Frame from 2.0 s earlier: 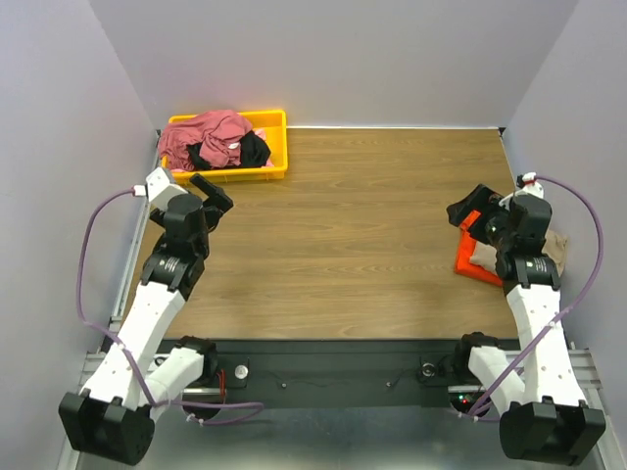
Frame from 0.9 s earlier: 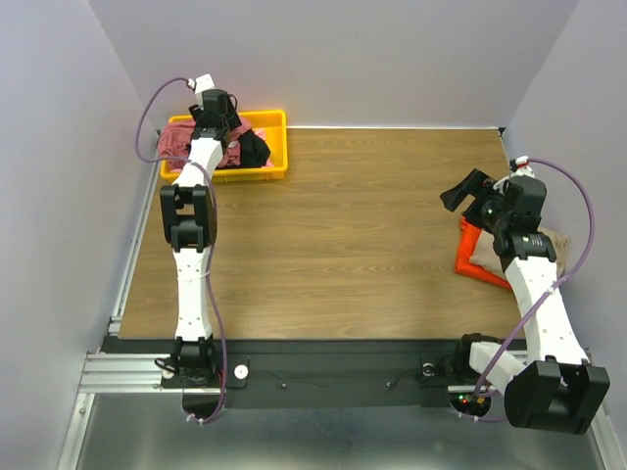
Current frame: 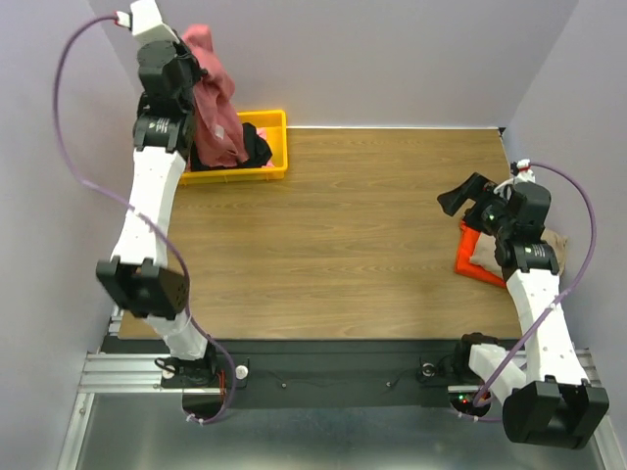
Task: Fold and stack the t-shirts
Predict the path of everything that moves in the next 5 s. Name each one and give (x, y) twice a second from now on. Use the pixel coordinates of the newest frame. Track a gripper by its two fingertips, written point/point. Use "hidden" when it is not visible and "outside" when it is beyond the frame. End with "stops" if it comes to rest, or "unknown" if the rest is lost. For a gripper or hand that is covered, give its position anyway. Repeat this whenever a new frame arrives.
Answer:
dusty pink t-shirt: (214, 103) (282, 127) (289, 219) (289, 236) (289, 236) (289, 236) (292, 241) (287, 245) (294, 257) (298, 262) (304, 262)
robot's left gripper: (185, 47)/(186, 47) (263, 46)/(264, 46) (245, 159)/(275, 148) (223, 241)/(249, 222) (238, 279)/(260, 261) (264, 265)/(264, 265) (263, 247)/(263, 247) (211, 188)/(211, 188) (199, 173)/(199, 173) (240, 187)/(240, 187) (233, 203)/(259, 188)
robot's right gripper: (438, 195)/(464, 208) (437, 198)/(462, 207) (431, 213)/(456, 223) (367, 262)/(397, 263) (333, 274)/(361, 273) (340, 270)/(348, 270) (346, 250)/(346, 250) (398, 181)/(398, 181) (446, 174)/(446, 174) (446, 198)/(446, 198) (453, 205)/(453, 205)

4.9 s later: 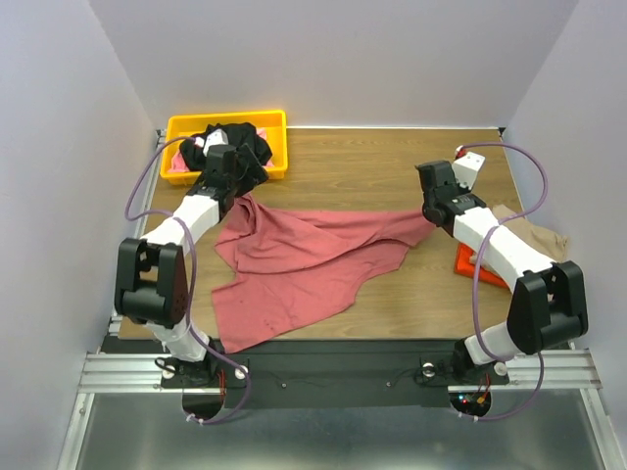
dusty pink t-shirt: (304, 262) (304, 262) (304, 262) (304, 262) (304, 262) (304, 261) (304, 261) (304, 261) (305, 261) (320, 233) (309, 225)
robot's left gripper: (239, 187)/(265, 172) (227, 255)/(253, 237) (238, 269)/(255, 257) (238, 265)/(250, 257) (244, 256)/(244, 256) (243, 249)/(245, 248) (243, 257)/(252, 251) (245, 257)/(255, 251) (251, 249)/(251, 249) (207, 159)/(207, 159) (123, 141)/(123, 141)
robot's right gripper: (455, 204)/(455, 204) (446, 216)/(446, 216) (445, 216)/(445, 216) (445, 216)/(445, 216) (445, 216)/(445, 216) (446, 216)/(446, 216) (445, 216)/(445, 216) (445, 216)/(445, 216) (446, 216)/(446, 216) (478, 152)/(478, 152) (612, 98)/(612, 98)

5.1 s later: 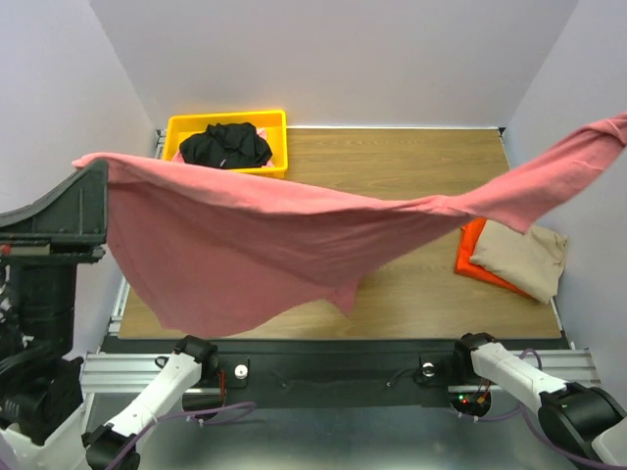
dusty pink t-shirt: (306, 225) (338, 242) (329, 278) (331, 271) (329, 273) (327, 278) stops
robot's left gripper: (110, 147)/(110, 147) (146, 126)/(146, 126) (238, 181)/(238, 181) (241, 185)/(241, 185) (231, 185)/(231, 185) (231, 197)/(231, 197) (225, 210)/(225, 210) (212, 229)/(235, 211) (202, 214)/(227, 195) stops
robot's right gripper: outside (578, 62)/(578, 62) (445, 158)/(445, 158) (432, 176)/(432, 176) (442, 199)/(442, 199) (438, 225)/(438, 225) (437, 252)/(437, 252) (435, 258)/(435, 258) (433, 254)/(433, 254) (425, 282)/(436, 288) (412, 256)/(441, 271)

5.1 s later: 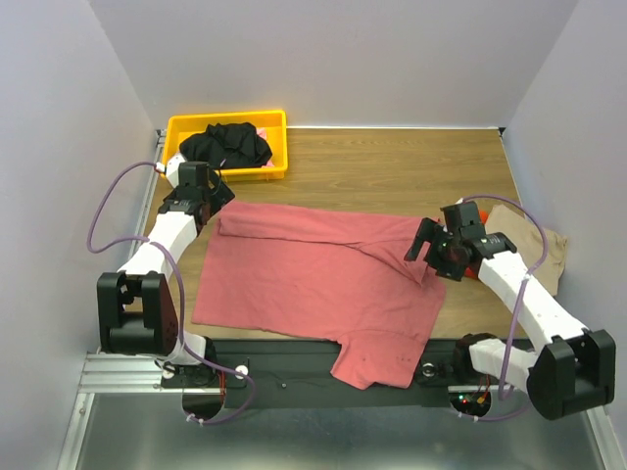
robot's left gripper: (200, 215)/(226, 194) (211, 226)/(236, 207) (295, 234)/(325, 228) (318, 235)/(347, 235) (356, 240)/(385, 250) (380, 247)/(403, 257) (387, 249)/(400, 254) (389, 251)/(391, 252) (385, 253)/(387, 254) (377, 271)/(379, 271) (372, 275)/(374, 276)
robot's right gripper: (407, 257)/(437, 271) (399, 258)/(427, 271) (411, 276)/(428, 283) (413, 252)/(413, 252) (409, 228)/(409, 228) (408, 224)/(408, 224) (407, 232)/(407, 232) (407, 232)/(407, 232) (412, 246)/(412, 246) (416, 268)/(416, 268) (422, 275)/(423, 275)

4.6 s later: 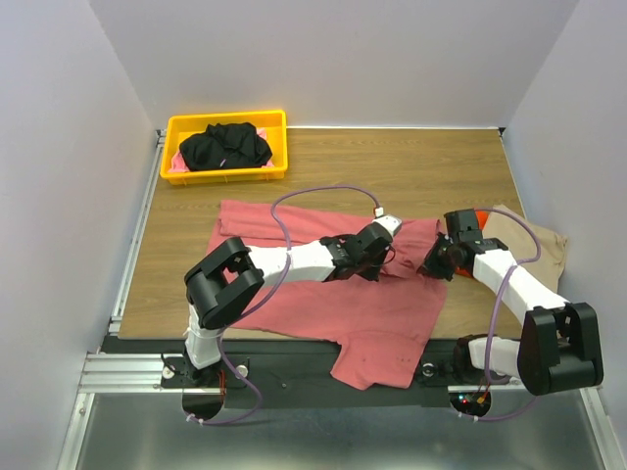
dusty pink t-shirt: (327, 281) (327, 281) (327, 281) (327, 281) (329, 277) (336, 270) (341, 265) stops
robot's left gripper: (378, 270)/(379, 271) (370, 277)/(372, 278) (348, 271)/(377, 287) (266, 207)/(296, 199) (237, 211)/(263, 198) (232, 212)/(257, 197) (214, 218)/(238, 197) (250, 299)/(275, 280) (238, 309)/(259, 285) (218, 300)/(239, 276) (244, 311)/(269, 297)
robot's right gripper: (418, 272)/(418, 272) (423, 277)/(424, 277) (416, 269)/(445, 286) (403, 236)/(431, 251) (399, 220)/(426, 234) (399, 198)/(426, 210) (409, 200)/(438, 212) (412, 224)/(440, 238) (414, 225)/(442, 239) (415, 227)/(443, 241) (411, 246)/(439, 259)

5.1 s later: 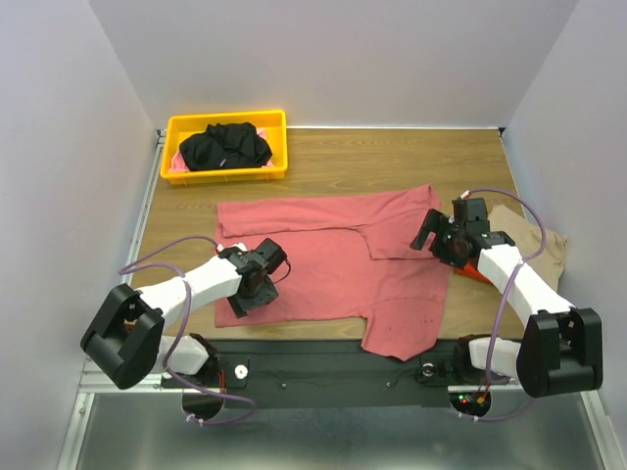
dusty pink t-shirt: (341, 265) (341, 265) (341, 265) (339, 261) (339, 261) (340, 260) (342, 255) stops
robot's left gripper: (246, 313)/(267, 301) (252, 312)/(259, 308) (258, 308)/(258, 308) (250, 288)/(250, 288) (239, 278)/(267, 264) (238, 225)/(265, 208) (243, 205)/(269, 192) (243, 200)/(269, 187) (226, 259)/(250, 237) (220, 301)/(241, 274) (226, 291)/(232, 283)
robot's right gripper: (411, 245)/(439, 259) (413, 248)/(441, 261) (412, 254)/(441, 266) (373, 298)/(404, 298) (367, 243)/(400, 247) (385, 220)/(414, 227) (393, 213)/(422, 221) (395, 213)/(424, 222) (406, 225)/(436, 236) stops

